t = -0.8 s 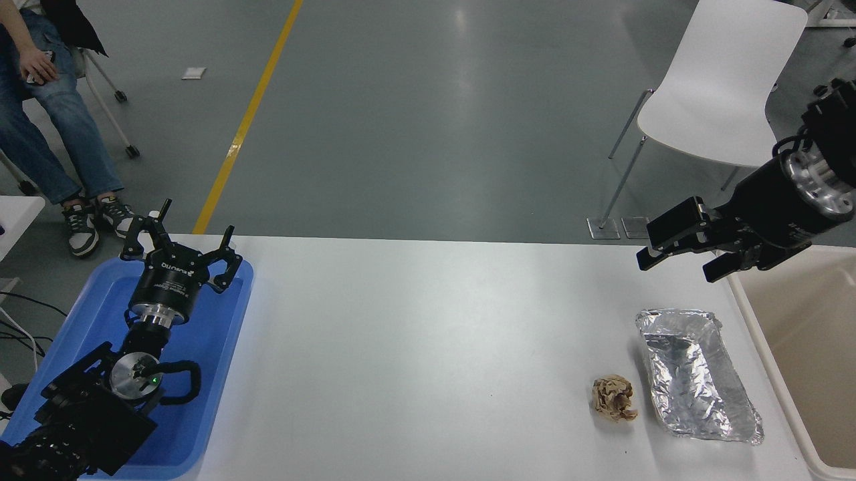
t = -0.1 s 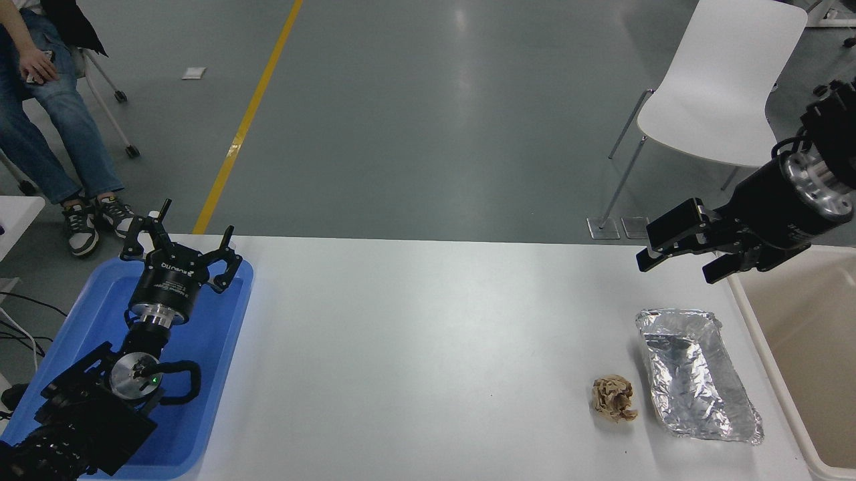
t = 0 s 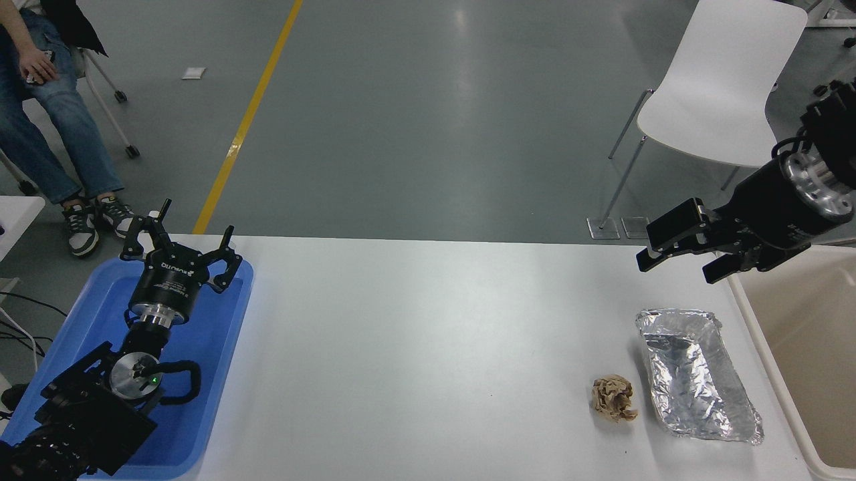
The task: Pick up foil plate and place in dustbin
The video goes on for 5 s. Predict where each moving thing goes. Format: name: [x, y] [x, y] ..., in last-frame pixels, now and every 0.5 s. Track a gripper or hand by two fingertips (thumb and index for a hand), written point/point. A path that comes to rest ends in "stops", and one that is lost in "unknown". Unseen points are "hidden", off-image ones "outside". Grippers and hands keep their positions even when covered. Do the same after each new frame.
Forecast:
silver foil plate: [695, 375] [695, 375] [695, 375] [695, 375] [695, 375] [695, 375] [695, 375] [695, 375] [696, 373] [697, 360] [705, 319]
human hand: [51, 57]/[58, 76] [51, 57]/[58, 76] [51, 57]/[58, 76] [55, 59]/[66, 75] [58, 58]/[67, 74] [56, 54]/[64, 68] [51, 51]/[63, 63] [48, 46]/[61, 60] stops
robot's right gripper: [646, 267]/[708, 277] [654, 267]/[716, 277] [658, 273]/[720, 281] [675, 255]/[737, 271] [718, 268]/[782, 288] [733, 316]/[796, 320] [716, 351]/[774, 353] [706, 366]/[757, 366] [726, 383]/[726, 383] [726, 383]/[726, 383] [745, 332]/[745, 332]

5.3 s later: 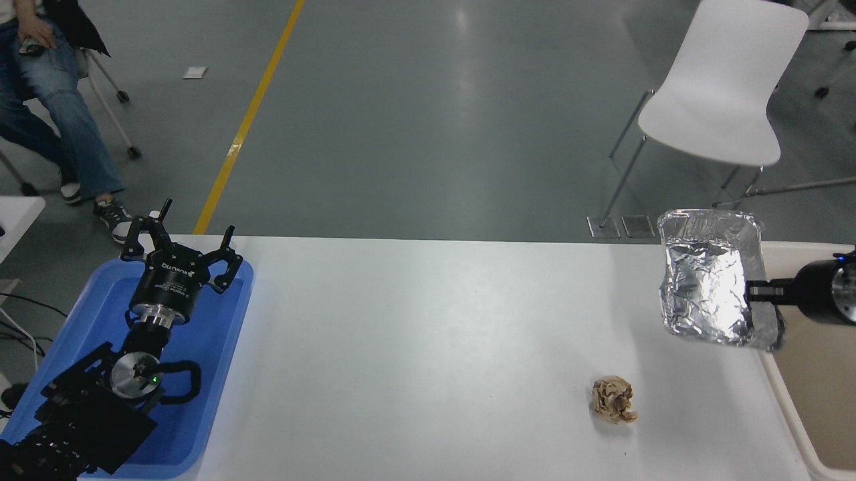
silver foil plate: [716, 278] [724, 230] [728, 202] [739, 194] [787, 200] [833, 244] [843, 300] [846, 371] hidden hidden hidden
robot's right gripper: [752, 292]/[752, 292] [766, 244]/[766, 244] [771, 215]/[771, 215] [773, 214]/[773, 214] [829, 225]/[829, 225] outside outside outside outside [720, 185]/[781, 205] [651, 229]/[722, 235]

